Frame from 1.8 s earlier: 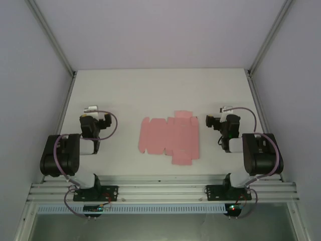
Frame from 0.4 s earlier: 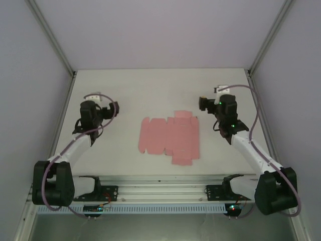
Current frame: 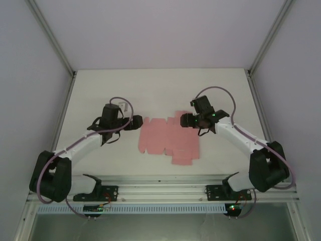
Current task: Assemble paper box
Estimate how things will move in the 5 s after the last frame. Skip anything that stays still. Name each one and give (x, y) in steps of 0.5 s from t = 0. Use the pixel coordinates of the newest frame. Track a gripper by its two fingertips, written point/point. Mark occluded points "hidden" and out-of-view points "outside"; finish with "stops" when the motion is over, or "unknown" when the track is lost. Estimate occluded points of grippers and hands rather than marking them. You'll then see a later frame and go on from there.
pink paper box: (171, 137) (171, 137) (168, 134) (168, 133) (170, 131) (176, 128) (176, 125) (176, 128) (171, 107) (170, 99) (172, 96)
robot's left gripper: (126, 119)/(140, 118) (136, 130)/(149, 128) (138, 131)/(152, 129) (134, 132)/(150, 132) (146, 129)/(158, 128) (155, 128)/(165, 127) (166, 120)/(173, 120) (158, 118)/(158, 118) (156, 108)/(156, 108) (148, 103)/(149, 103) (145, 102)/(145, 102)
robot's right gripper: (183, 120)/(194, 121) (189, 135)/(196, 137) (188, 133)/(193, 135) (188, 133)/(193, 135) (188, 133)/(192, 135) (188, 133)/(192, 135) (188, 135)/(193, 136) (193, 135)/(198, 137) (200, 115)/(213, 118) (196, 108)/(201, 108) (193, 110)/(196, 109)

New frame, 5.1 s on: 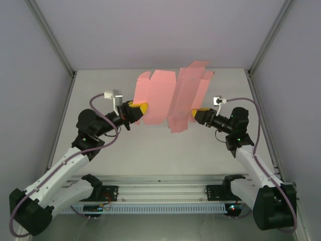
pink paper box: (173, 97) (170, 99) (167, 116) (166, 126) (164, 134) (164, 137) (165, 138) (161, 134) stops
robot's left gripper: (145, 102)/(145, 103) (140, 101)/(142, 103) (114, 129)/(130, 126) (111, 128)/(127, 122) (115, 125)/(130, 119) (123, 119)/(139, 116) (134, 118)/(150, 120) (133, 116)/(148, 115) (123, 123)/(133, 121) (134, 123)/(138, 123) (139, 122)/(139, 122)
robot's right gripper: (192, 111)/(196, 109) (194, 108)/(194, 108) (189, 130)/(189, 130) (189, 118)/(189, 118) (175, 114)/(175, 114) (175, 116)/(175, 115) (176, 117)/(176, 116) (177, 116)/(177, 115) (180, 116)/(180, 116) stops

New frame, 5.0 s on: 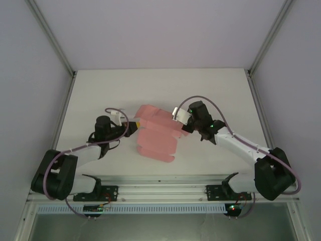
pink paper box: (160, 132) (160, 133) (160, 134) (163, 134) (165, 137) (166, 137) (166, 138) (166, 139) (166, 139) (164, 137) (163, 134)
robot's left gripper: (139, 122)/(139, 122) (149, 121)/(149, 121) (146, 124)/(153, 126) (114, 120)/(130, 117) (119, 121)/(132, 117) (136, 125)/(147, 126) (136, 132)/(145, 133) (144, 131)/(150, 133) (148, 126)/(153, 129) (148, 122)/(149, 122) (145, 121)/(145, 121)
robot's right gripper: (181, 117)/(181, 116) (177, 117)/(177, 117) (177, 118)/(177, 118) (176, 117)/(177, 117) (176, 118)/(176, 118) (176, 118)/(176, 118) (175, 122)/(175, 121) (175, 122)/(175, 122) (175, 123)/(175, 122) (174, 123)/(174, 123) (177, 127)/(180, 119)

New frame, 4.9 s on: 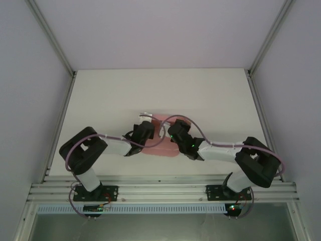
pink paper box: (163, 135) (161, 133) (160, 132) (163, 133) (164, 131) (162, 128) (161, 126) (162, 127) (162, 128) stops
robot's left gripper: (148, 121)/(148, 122) (142, 118)/(143, 118) (143, 119)/(144, 119) (146, 119)/(146, 119) (147, 119)/(147, 119) (143, 116)/(143, 116) (141, 116)/(141, 116) (143, 117)/(143, 117) (145, 118)/(145, 118) (143, 119)/(143, 119) (141, 118)/(142, 118)
robot's right gripper: (175, 125)/(177, 120) (182, 111)/(200, 99) (180, 113)/(196, 102) (173, 111)/(189, 102) (172, 109)/(187, 101) (182, 112)/(199, 106) (185, 119)/(198, 120) (179, 117)/(193, 118) (173, 117)/(188, 116) (170, 119)/(185, 117) (176, 119)/(191, 115)

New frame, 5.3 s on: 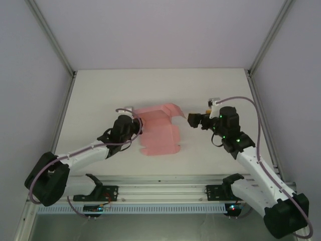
pink paper box: (159, 129) (159, 130) (158, 131) (158, 131) (157, 131) (159, 129) (160, 124) (160, 126) (151, 131) (143, 136) (140, 137)
robot's left gripper: (140, 118)/(140, 118) (141, 119)/(141, 119) (141, 119)/(142, 119) (139, 119)/(140, 119) (139, 119)/(140, 119) (140, 119)/(140, 119) (138, 114)/(139, 114) (139, 116)/(139, 116) (136, 113)/(136, 113) (141, 114)/(142, 115) (153, 116)/(153, 117)
robot's right gripper: (190, 113)/(206, 111) (186, 108)/(199, 106) (167, 119)/(175, 113) (169, 119)/(176, 114) (165, 125)/(171, 119) (164, 114)/(169, 110) (171, 103)/(171, 103) (170, 106)/(174, 106) (161, 115)/(175, 107) (183, 111)/(199, 110) (194, 120)/(210, 122)

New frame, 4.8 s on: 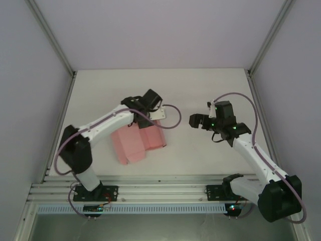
pink paper box: (138, 139) (143, 134) (148, 129) (148, 129) (147, 129) (144, 120) (159, 116) (164, 117) stops
robot's left gripper: (147, 117)/(147, 117) (156, 118)/(156, 120) (159, 109)/(160, 123) (147, 91)/(160, 106) (102, 118)/(121, 113) (101, 118)/(118, 112) (106, 117)/(123, 112) (121, 110)/(137, 109) (139, 98)/(150, 104) (145, 104)/(149, 107) (148, 106)/(148, 106)
robot's right gripper: (191, 118)/(207, 120) (198, 122)/(214, 125) (199, 123)/(213, 127) (181, 119)/(195, 116) (151, 122)/(159, 112) (155, 121)/(157, 120) (176, 126)/(178, 126) (170, 120)/(182, 118) (175, 99)/(187, 95) (176, 106)/(180, 103) (178, 107)/(180, 106)

